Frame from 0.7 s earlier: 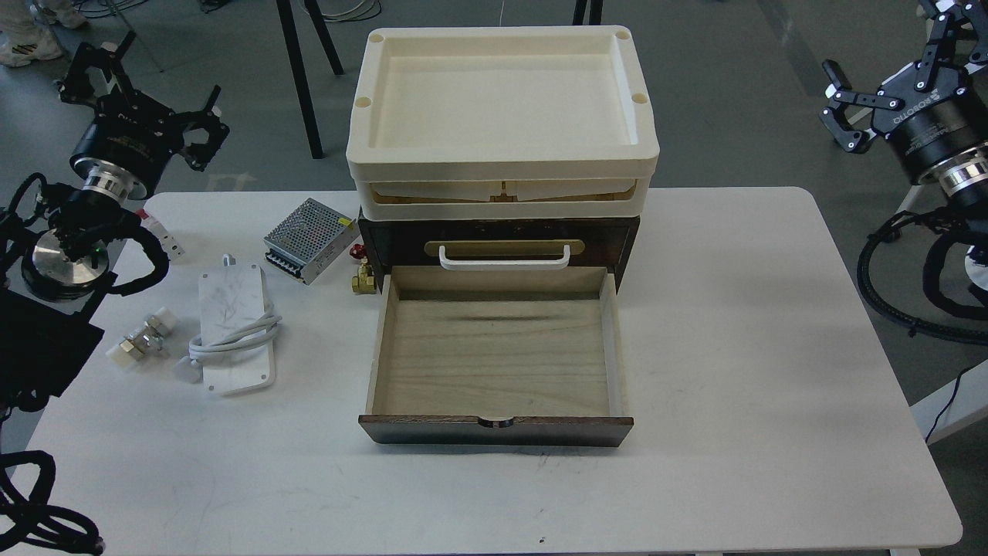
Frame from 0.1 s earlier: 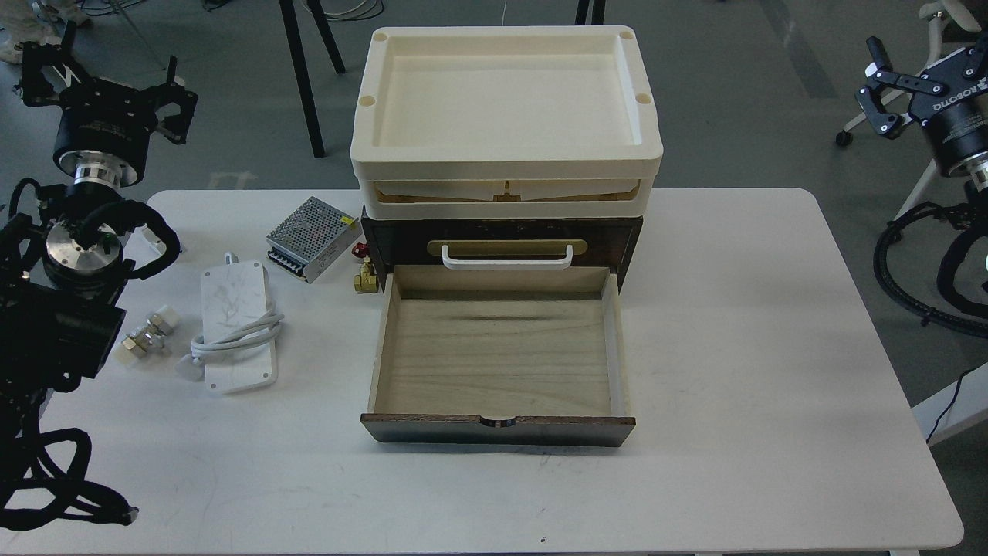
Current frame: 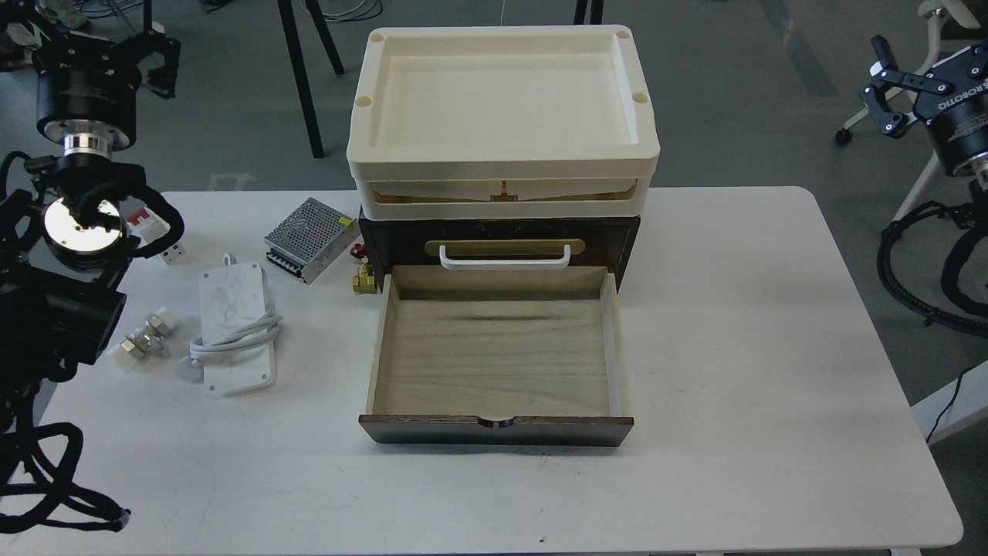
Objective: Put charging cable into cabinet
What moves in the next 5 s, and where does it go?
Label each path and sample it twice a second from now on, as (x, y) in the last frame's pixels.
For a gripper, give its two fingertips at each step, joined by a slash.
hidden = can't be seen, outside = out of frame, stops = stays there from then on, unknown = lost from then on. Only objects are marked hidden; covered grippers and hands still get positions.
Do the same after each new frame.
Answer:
white power strip with coiled cable: (236, 327) (236, 327) (236, 327) (236, 327) (236, 327) (236, 327) (231, 327) (238, 326) (285, 334) (332, 343) (417, 346)
robot's left gripper: outside/(164, 26) outside (279, 316)/(235, 281) (266, 354)/(222, 324) (245, 352)/(212, 334) (246, 358)/(221, 342) (240, 345)/(234, 341) (237, 324)/(237, 324) (221, 299)/(221, 299) (302, 330)/(302, 330) (446, 314)/(446, 314)
robot's right gripper: outside/(885, 41) outside/(887, 52) (986, 2)/(886, 61) (983, 12)/(884, 70) (982, 16)/(884, 74) (985, 28)/(887, 83) outside/(892, 84) outside/(898, 91) outside/(904, 88) outside/(909, 89) outside/(915, 92)

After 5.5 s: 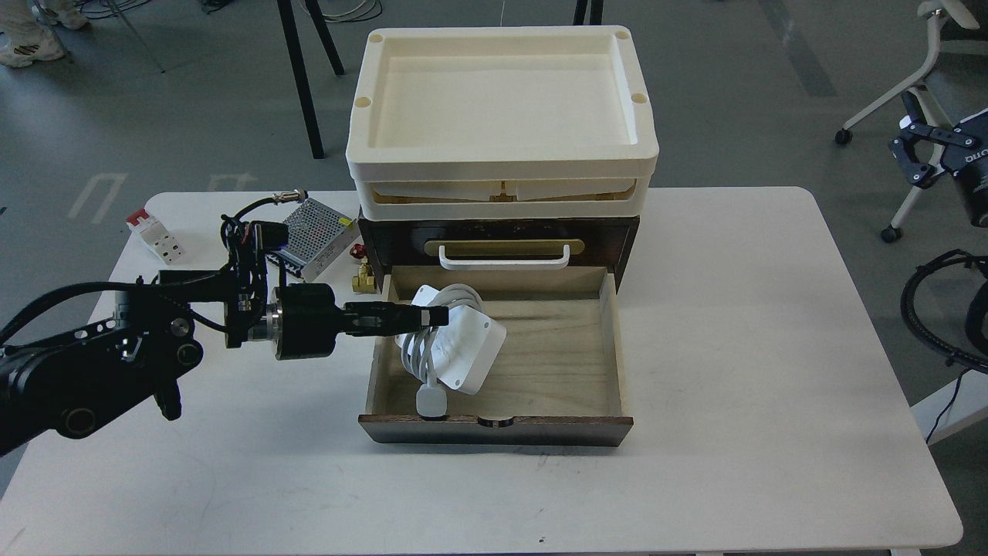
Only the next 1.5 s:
white power strip with coiled cable: (452, 341) (472, 337) (480, 352) (480, 352)
robot's left gripper: (434, 328)/(434, 328) (457, 323)/(455, 323) (461, 306)/(432, 316) (270, 154)/(269, 201)

